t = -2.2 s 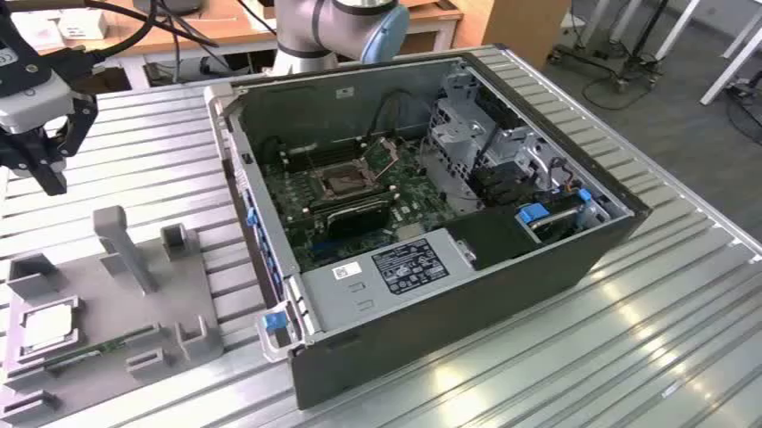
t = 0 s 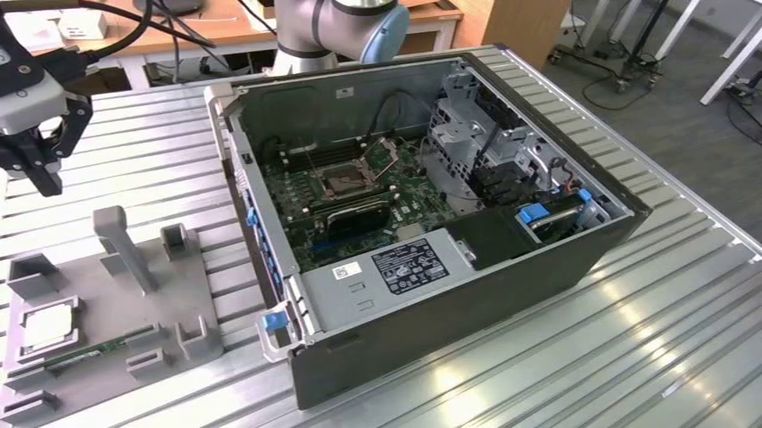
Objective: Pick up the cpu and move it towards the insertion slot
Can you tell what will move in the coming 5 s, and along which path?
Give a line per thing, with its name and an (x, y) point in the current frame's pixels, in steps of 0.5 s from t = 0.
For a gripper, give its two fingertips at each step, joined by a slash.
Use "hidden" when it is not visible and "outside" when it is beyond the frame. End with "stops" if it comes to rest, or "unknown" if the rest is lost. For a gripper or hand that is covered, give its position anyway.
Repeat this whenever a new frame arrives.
robot gripper: (46, 195)/(56, 193) (39, 197)/(48, 194) (31, 199)/(41, 196) (23, 201)/(33, 198) (14, 203)/(25, 200) (6, 205)/(16, 203) (2, 207)/(10, 205) (0, 209)/(4, 208) outside outside outside

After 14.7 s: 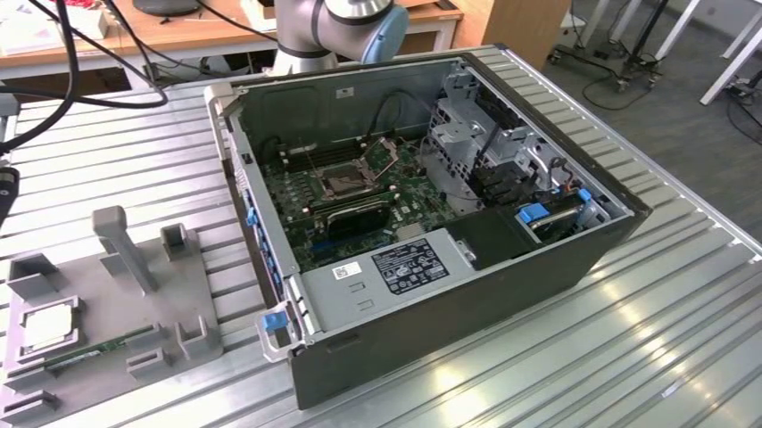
robot gripper: outside outside outside outside outside outside outside (1, 301)/(11, 298) (5, 306)/(15, 303) (10, 310)/(19, 307) (14, 313)/(24, 310)

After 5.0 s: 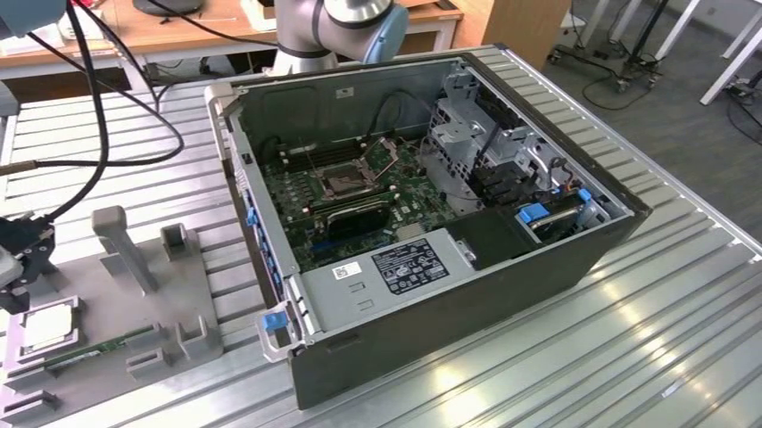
robot gripper: (14, 313)/(24, 310) (16, 315)/(26, 312) (18, 316)/(28, 313) (20, 317)/(29, 314) (22, 319)/(31, 315) (24, 321)/(34, 318) (27, 322)/(36, 320) (29, 324)/(39, 321) stops

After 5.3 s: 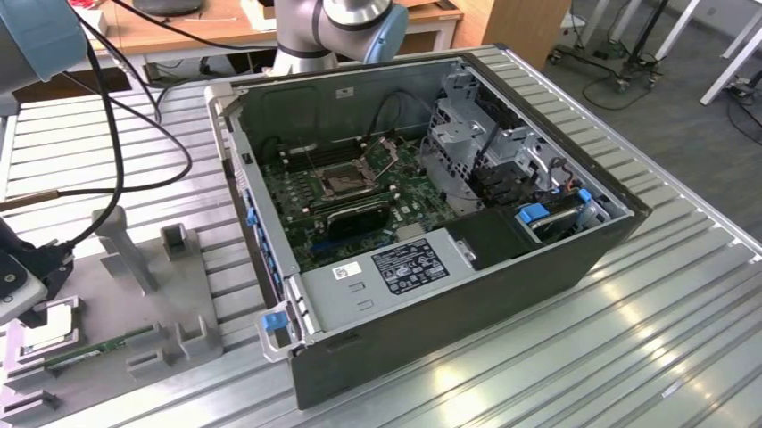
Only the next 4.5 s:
robot gripper: (32, 327)/(42, 323) (26, 329)/(49, 321) (15, 331)/(58, 318) (4, 334)/(68, 314) (1, 334)/(73, 311) (2, 337)/(76, 314) (4, 341)/(78, 317) stops

